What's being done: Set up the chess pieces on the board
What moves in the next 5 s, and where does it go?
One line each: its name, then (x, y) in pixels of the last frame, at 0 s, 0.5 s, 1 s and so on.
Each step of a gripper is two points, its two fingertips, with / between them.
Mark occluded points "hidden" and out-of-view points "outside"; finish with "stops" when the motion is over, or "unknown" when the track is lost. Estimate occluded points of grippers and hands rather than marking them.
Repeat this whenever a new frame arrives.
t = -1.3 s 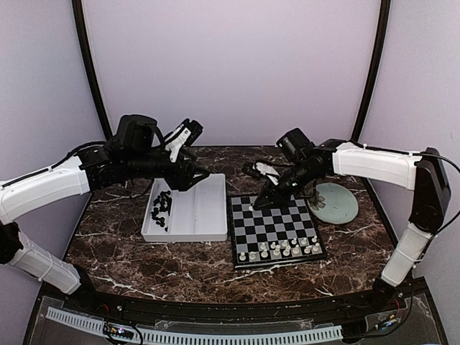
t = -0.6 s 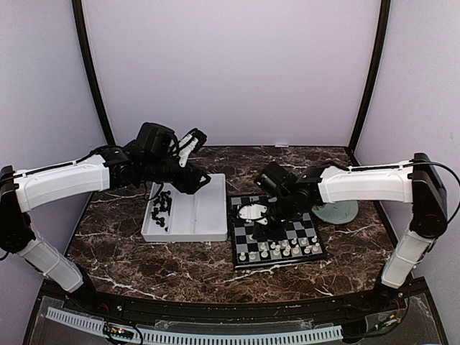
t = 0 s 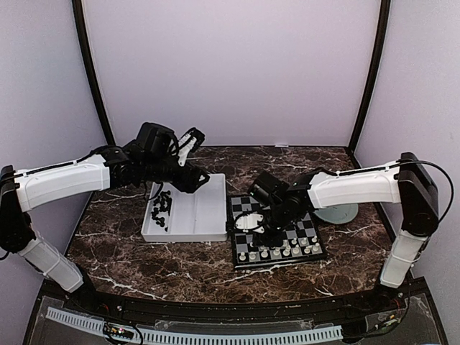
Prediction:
robot's left gripper: (192, 168)/(208, 178) (191, 168)/(206, 177) (187, 174)/(203, 181) (179, 193)/(190, 196) (179, 185)/(189, 185) (181, 177)/(188, 177) (177, 178)/(187, 179) (176, 180)/(187, 180) (178, 182)/(185, 182) (178, 179)/(183, 180) (181, 177)/(183, 178)
robot's right gripper: (255, 246)/(255, 242) (256, 250)/(256, 244) (251, 237)/(251, 229) (266, 203)/(268, 196) (273, 201)/(276, 194) stops

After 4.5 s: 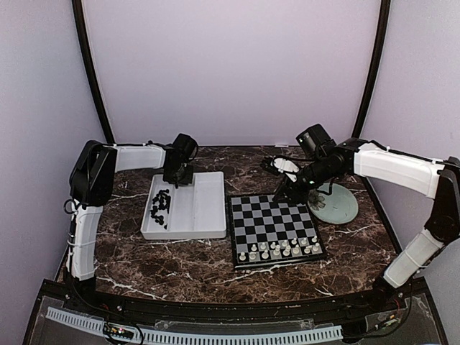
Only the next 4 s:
white chess pawn: hidden hidden hidden (235, 203) (244, 226) (243, 235) (243, 244) (242, 248) hidden
robot's left gripper: (177, 179)/(183, 180) (180, 177)/(183, 178) (180, 176)/(182, 176) (223, 184)/(225, 185) (245, 225)/(246, 226) (245, 238)/(246, 240) (245, 242)/(246, 244) (243, 243)/(245, 245) (242, 243)/(244, 247)
robot's right gripper: (274, 201)/(277, 195) (274, 202)/(276, 196) (274, 202)/(276, 196) (282, 194)/(285, 189) (284, 192)/(287, 187) stops

